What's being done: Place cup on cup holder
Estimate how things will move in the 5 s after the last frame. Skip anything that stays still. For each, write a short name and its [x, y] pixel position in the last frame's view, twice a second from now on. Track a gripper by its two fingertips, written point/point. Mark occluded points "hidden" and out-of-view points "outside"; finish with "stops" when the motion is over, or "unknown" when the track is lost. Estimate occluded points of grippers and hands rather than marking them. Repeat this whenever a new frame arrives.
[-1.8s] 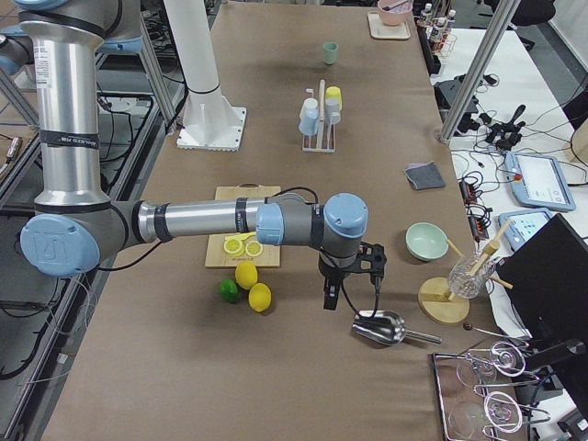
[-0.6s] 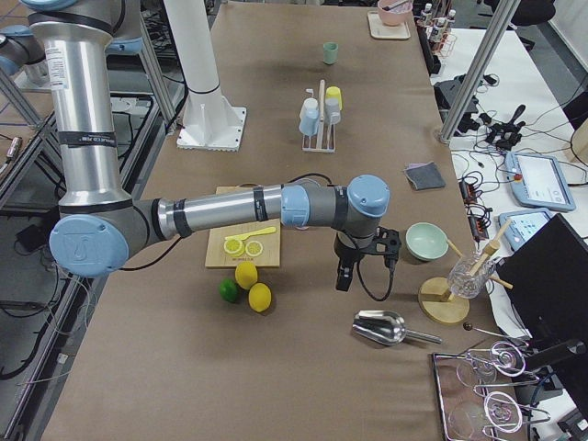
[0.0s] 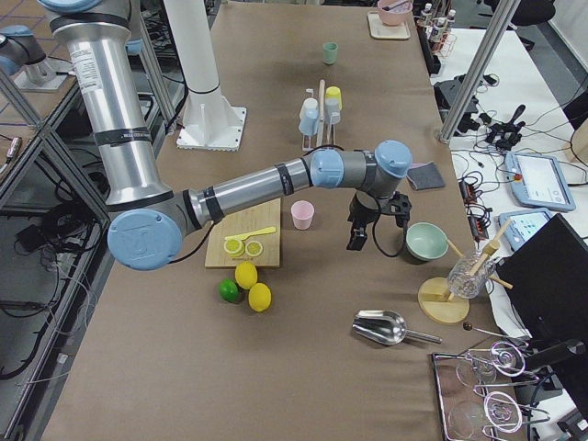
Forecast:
robot's left gripper: outside/[347, 5] outside/[356, 8] [369, 3]/[370, 14] [374, 6]/[377, 17] [377, 1]/[380, 12] [383, 5]/[385, 16] [384, 21]/[384, 34] [375, 36]/[373, 49] [365, 39]/[362, 52] [355, 45]/[349, 56] [348, 49]/[340, 60]
robot's right gripper: [350, 224]/[350, 250] [353, 206]/[355, 229] [349, 204]/[350, 226] [336, 210]/[336, 231] [324, 207]/[325, 227] [319, 204]/[320, 224] [316, 206]/[318, 227] [314, 207]/[316, 228] [310, 208]/[312, 228] [306, 209]/[308, 229] [302, 212]/[304, 231]

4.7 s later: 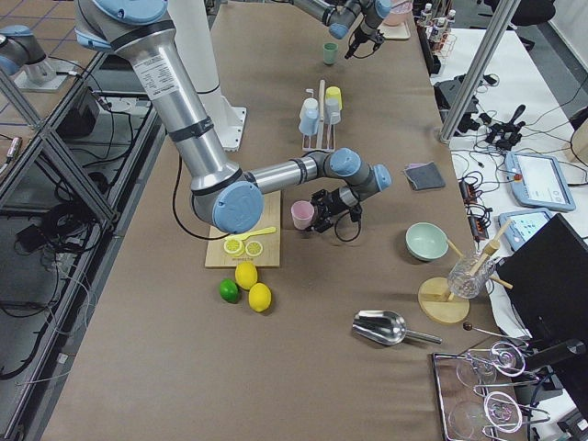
pink cup: [302, 215] [301, 215] [301, 215] [308, 214] [316, 213] [326, 211] [339, 207] [345, 199] [347, 199] stops
green cup: [330, 53] [330, 53] [330, 53] [329, 53] [328, 53] [328, 52] [329, 52] [337, 42] [350, 34] [363, 27] [376, 20]
robot's left gripper: [351, 48]/[345, 59] [346, 49]/[338, 59] [342, 51]/[333, 61] [337, 53]/[328, 63] [335, 53]/[325, 62] [333, 53]/[323, 62] [332, 54]/[325, 61] [339, 45]/[333, 53] [349, 36]/[344, 43] [365, 22]/[361, 29] [381, 20]/[377, 27]
robot's right gripper: [304, 210]/[306, 230] [301, 213]/[302, 231] [298, 214]/[299, 229] [300, 213]/[300, 228] [311, 213]/[311, 229] [328, 212]/[328, 229] [340, 206]/[341, 224] [347, 197]/[349, 216] [352, 192]/[356, 211] stops

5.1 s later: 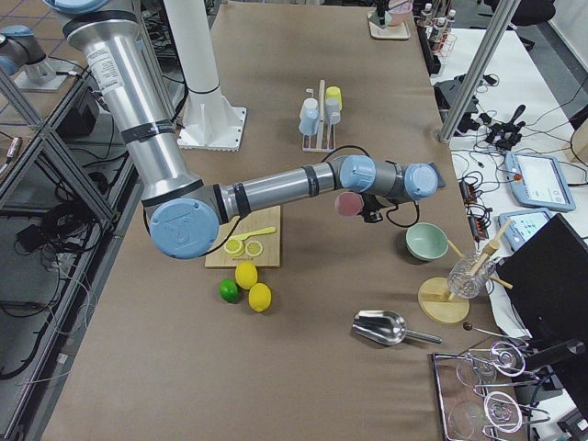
pink cup: [349, 204] [348, 199] [347, 194] [347, 183] [347, 172] [346, 163] [345, 153] [346, 143] [348, 134] [349, 123] [350, 114]
green cup: [379, 18] [383, 11] [386, 4] [379, 9] [367, 17] [349, 31] [333, 44] [327, 52] [322, 60] [321, 69] [316, 74]
robot's left gripper: [384, 19]/[381, 26] [393, 12]/[390, 17] [395, 2]/[390, 5] [390, 7]/[384, 8] [379, 15]/[371, 13] [362, 26]/[354, 24] [339, 46]/[330, 44] [332, 58]/[323, 56] [330, 60]/[321, 58] [330, 68]/[322, 67] [324, 73]/[315, 72]
robot's right gripper: [351, 193]/[357, 212] [350, 190]/[356, 209] [348, 182]/[355, 201] [348, 167]/[355, 185] [347, 157]/[355, 173] [345, 148]/[354, 162] [343, 137]/[352, 149] [345, 129]/[355, 140] [344, 122]/[354, 131] [344, 112]/[355, 119] [345, 104]/[355, 111]

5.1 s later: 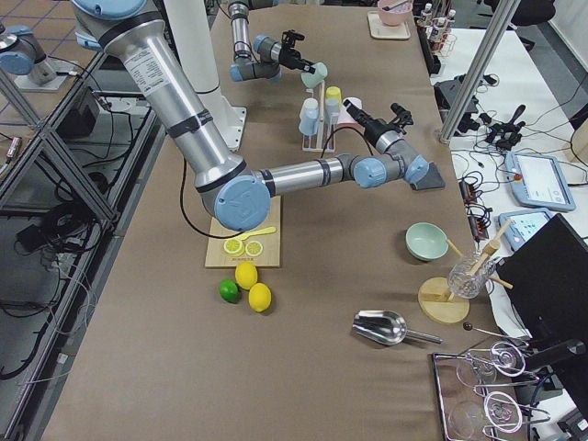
pink cup: [350, 111] [351, 101] [348, 93] [343, 88] [337, 90] stops
green cup: [314, 75] [314, 79] [312, 87] [309, 96] stops
robot's left gripper: [323, 74]/[315, 73] [323, 77]/[315, 77] [323, 80]/[316, 80] [324, 79]/[314, 78] [324, 76]/[314, 75] [336, 61]/[325, 60] [361, 52]/[350, 54] [383, 45]/[375, 49] [390, 39]/[386, 45] [390, 33]/[388, 40] [387, 25]/[385, 34]
robot's right gripper: [345, 102]/[355, 109] [346, 91]/[356, 97] [345, 82]/[355, 87] [338, 78]/[347, 82] [332, 82]/[341, 85] [330, 84]/[340, 87] [331, 84]/[341, 85] [329, 85]/[339, 86] [328, 81]/[338, 82] [329, 78]/[339, 78] [328, 83]/[338, 83]

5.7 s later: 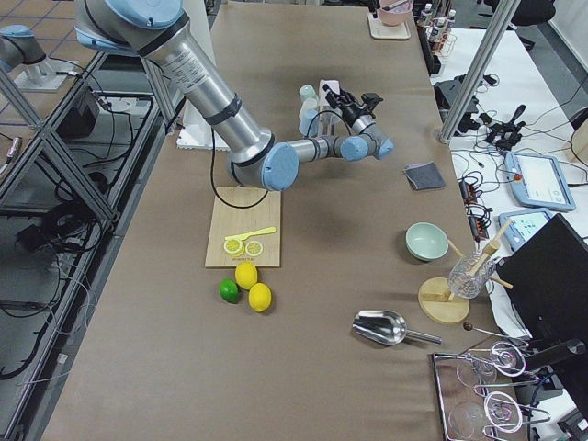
pink cup: [329, 94] [329, 94] [329, 94] [330, 95] [331, 98] [329, 106] [328, 114] [327, 119] stops
robot's left gripper: [378, 10]/[375, 19] outside/[366, 6] outside/[352, 6] [344, 1]/[344, 8] [338, 5]/[338, 10] [333, 6]/[333, 11] [332, 4]/[333, 10] [331, 1]/[332, 7] [329, 0]/[330, 6] stops
robot's right gripper: [324, 86]/[334, 86] [323, 84]/[333, 84] [324, 84]/[334, 84] [324, 87]/[334, 87] [325, 90]/[335, 90] [326, 92]/[336, 93] [326, 91]/[336, 92] [326, 92]/[338, 93] [329, 92]/[342, 93] [342, 104]/[356, 108] [348, 129]/[363, 136]

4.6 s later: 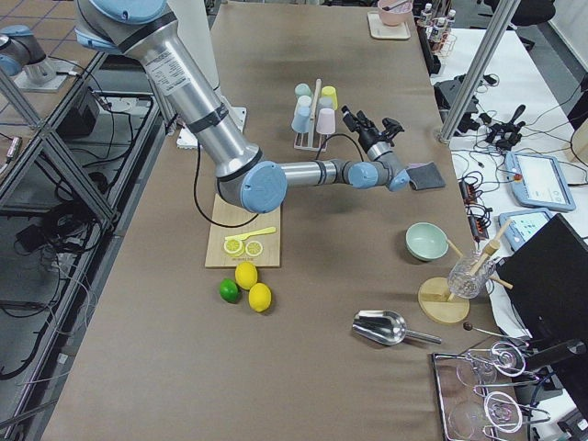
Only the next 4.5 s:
robot's right gripper: [343, 107]/[357, 112] [349, 134]/[364, 141] [344, 157]/[359, 169] [334, 167]/[346, 186] [340, 182]/[346, 207] [333, 202]/[335, 232] [320, 237]/[320, 268] [316, 263]/[317, 294] [322, 282]/[323, 314] [326, 286]/[328, 318]

